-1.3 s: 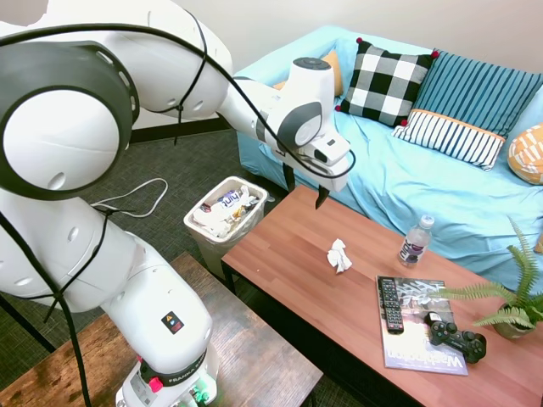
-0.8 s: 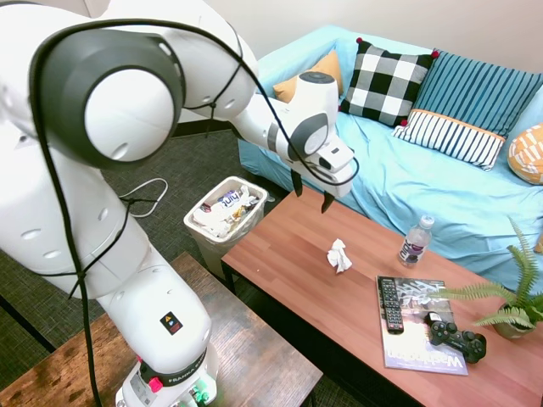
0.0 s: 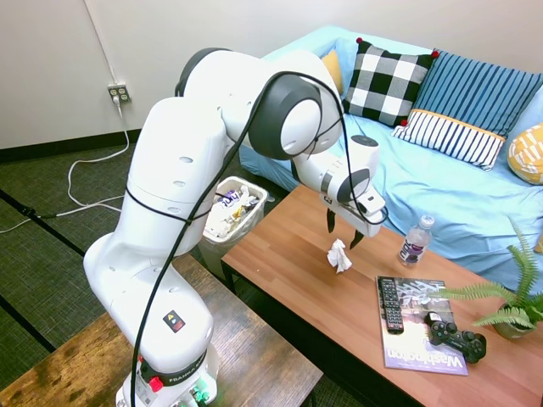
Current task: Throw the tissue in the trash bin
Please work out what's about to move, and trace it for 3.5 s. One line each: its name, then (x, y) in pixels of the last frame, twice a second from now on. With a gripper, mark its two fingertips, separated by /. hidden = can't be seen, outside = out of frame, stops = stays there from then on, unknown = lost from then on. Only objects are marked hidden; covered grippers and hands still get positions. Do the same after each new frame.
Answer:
crumpled white tissue: (339, 256) (339, 256) (338, 255) (337, 250) (333, 246) (325, 233) (283, 215) (233, 195)
gripper: (352, 244)/(333, 229) (350, 254)/(332, 239) (348, 262)/(330, 246) (342, 257)/(330, 245) (335, 252)/(329, 247) (329, 242)/(328, 241) (272, 190)/(272, 190) (225, 188)/(225, 188)

